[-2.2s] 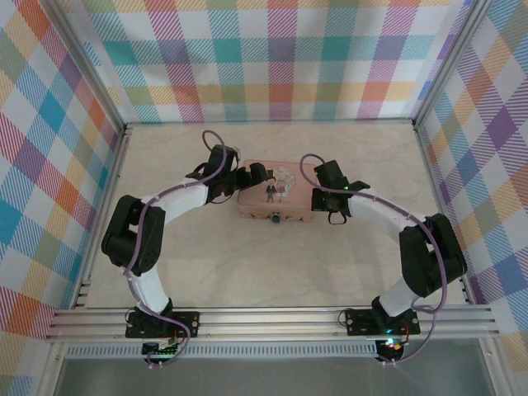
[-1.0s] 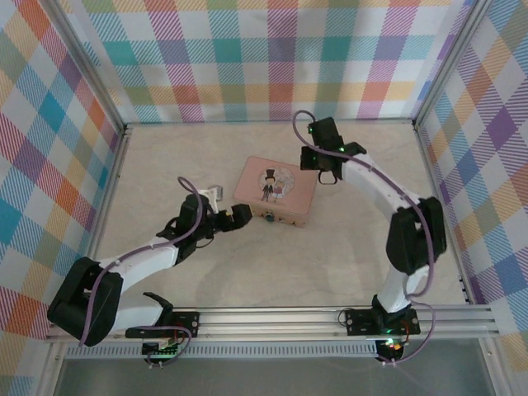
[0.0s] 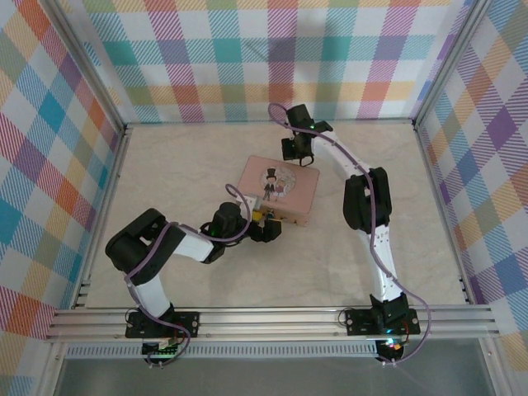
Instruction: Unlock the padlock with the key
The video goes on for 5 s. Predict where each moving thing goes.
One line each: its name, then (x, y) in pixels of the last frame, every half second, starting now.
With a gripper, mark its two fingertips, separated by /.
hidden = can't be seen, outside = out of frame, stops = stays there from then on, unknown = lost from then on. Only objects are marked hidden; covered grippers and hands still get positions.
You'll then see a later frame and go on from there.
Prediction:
small blue padlock: (270, 215) (276, 213) (280, 212) (280, 212) (283, 212) (284, 214) (283, 215) (280, 214) stops
robot's left gripper: (262, 215)/(281, 223) (271, 214)/(288, 223) (274, 212)/(293, 222) (277, 212)/(294, 221) (279, 214)/(291, 219) (283, 217)/(295, 221) (282, 217)/(294, 221) (279, 211)/(292, 216) (283, 212)/(294, 217) (285, 214)/(295, 218) (280, 212)/(289, 213)
robot's right gripper: (291, 153)/(291, 153) (289, 155)/(289, 155) (285, 154)/(286, 154) (286, 153)/(287, 153) (287, 154)/(287, 154) (286, 154)/(287, 154) (287, 156)/(287, 156) (303, 155)/(304, 155) (335, 180)/(335, 180) (327, 184)/(328, 184) (322, 182)/(323, 182)

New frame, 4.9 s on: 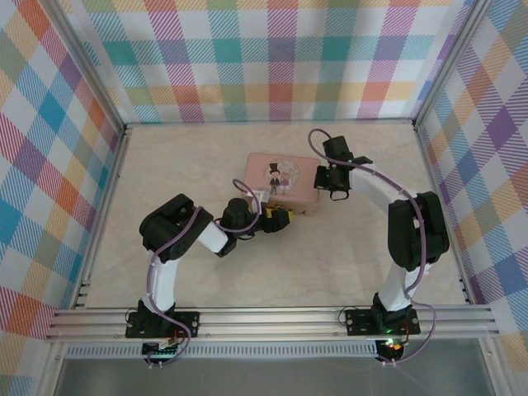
pink tin box with cartoon couple: (281, 184) (280, 182) (279, 181) (278, 180) (278, 179) (276, 177) (275, 177) (273, 177) (269, 176) stops
small blue padlock: (278, 211) (276, 209) (274, 207) (273, 205) (272, 204) (271, 204) (269, 203) (267, 202) (263, 200) stops
robot's left gripper: (282, 212)/(291, 214) (278, 212)/(286, 213) (277, 210)/(282, 210) (276, 209)/(282, 209) (277, 205)/(284, 205) (275, 205)/(280, 205) (272, 204)/(278, 204) (276, 205)/(283, 204) (269, 204)/(274, 203) (264, 204)/(268, 203) (264, 204)/(268, 203)
robot's right gripper: (323, 183)/(324, 183) (320, 180)/(321, 181) (319, 181)/(319, 181) (319, 181)/(319, 181) (318, 180)/(319, 180) (316, 179)/(317, 179) (315, 179)/(315, 179) (313, 178)/(313, 178) (309, 181)/(310, 181) stops

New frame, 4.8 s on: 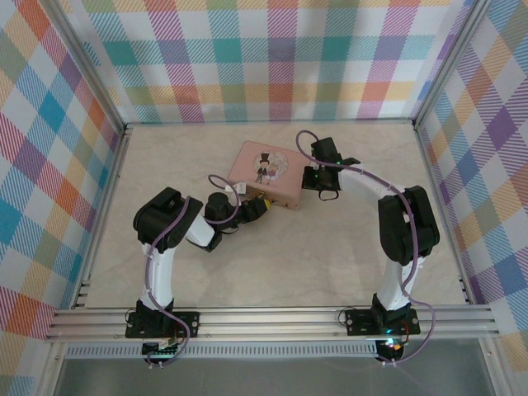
robot's right gripper: (309, 182)/(309, 182) (309, 183)/(309, 183) (309, 183)/(309, 183) (308, 183)/(309, 184) (307, 184)/(308, 184) (307, 184)/(307, 184) (307, 184)/(307, 185) (307, 184)/(307, 184) (311, 179)/(311, 179) (309, 175)/(310, 175) (308, 171)/(309, 171)

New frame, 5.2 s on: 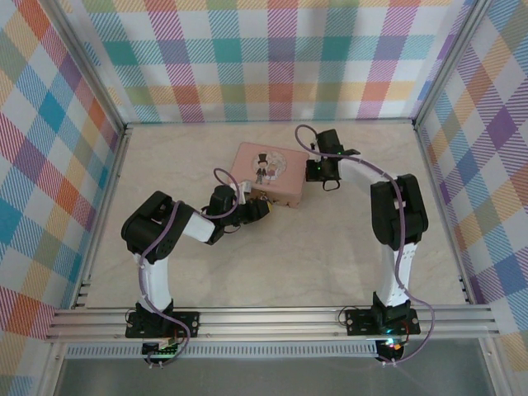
pink tin box with cartoon couple: (268, 175) (256, 172) (255, 171) (255, 171) (255, 171) (266, 180) (269, 183) (259, 184) (257, 182) (257, 179) (257, 178)
small blue padlock: (262, 199) (256, 198) (249, 195) (243, 193) (248, 195) (266, 205) (269, 208) (258, 210) (255, 208) (254, 204) (253, 203)
small silver key: hidden hidden (251, 198) (241, 196) (250, 198) (266, 209) (269, 211) (258, 213) hidden hidden hidden
robot's left gripper: (270, 209)/(272, 208) (267, 206)/(270, 205) (250, 215)/(259, 212) (203, 166)/(222, 157) (214, 165)/(230, 155) (231, 183)/(245, 175) (227, 206)/(246, 199) (250, 218)/(269, 220) (253, 209)/(273, 213) (258, 207)/(274, 210) (257, 204)/(268, 204)
robot's right gripper: (310, 174)/(311, 174) (297, 180)/(297, 180) (299, 176)/(299, 176) (308, 177)/(309, 177) (312, 177)/(312, 177) (310, 173)/(311, 173) (311, 173)/(311, 173) (301, 177)/(302, 177) stops

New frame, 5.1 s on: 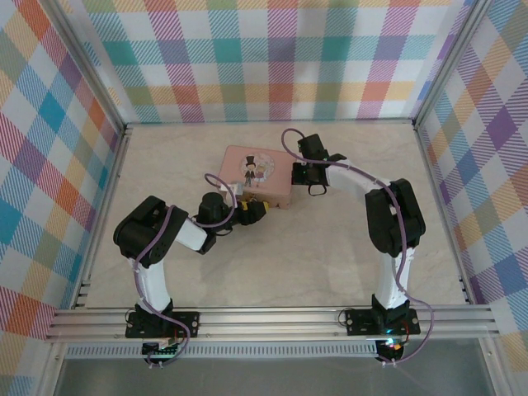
robot's left gripper: (257, 204)/(267, 204) (257, 201)/(267, 201) (256, 202)/(264, 200) (257, 200)/(265, 198) (259, 200)/(266, 198) (260, 199)/(267, 197) (259, 201)/(266, 199) (258, 200)/(263, 198) (250, 202)/(255, 200) stops

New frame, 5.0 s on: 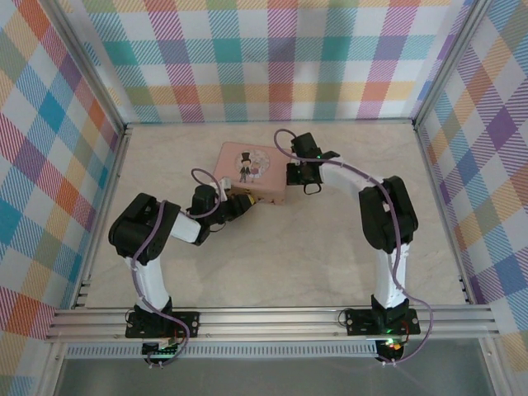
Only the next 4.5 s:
pink tin box with cartoon couple: (251, 173) (249, 171) (260, 175) (273, 178) (277, 171) stops
small blue padlock: (247, 198) (245, 195) (252, 196) (262, 197) (271, 186) (274, 186) stops
robot's left gripper: (252, 202)/(254, 201) (250, 198)/(251, 198) (262, 205)/(263, 204) (266, 201)/(267, 200) (274, 188)/(275, 186) (277, 187)/(278, 185) stops
robot's right gripper: (293, 177)/(294, 177) (290, 170)/(290, 170) (312, 177)/(313, 177) (317, 187)/(318, 187) (305, 196)/(305, 196) (299, 198)/(299, 198) (290, 202)/(290, 202) (287, 197)/(287, 197) (287, 192)/(287, 192) (286, 191)/(286, 191)

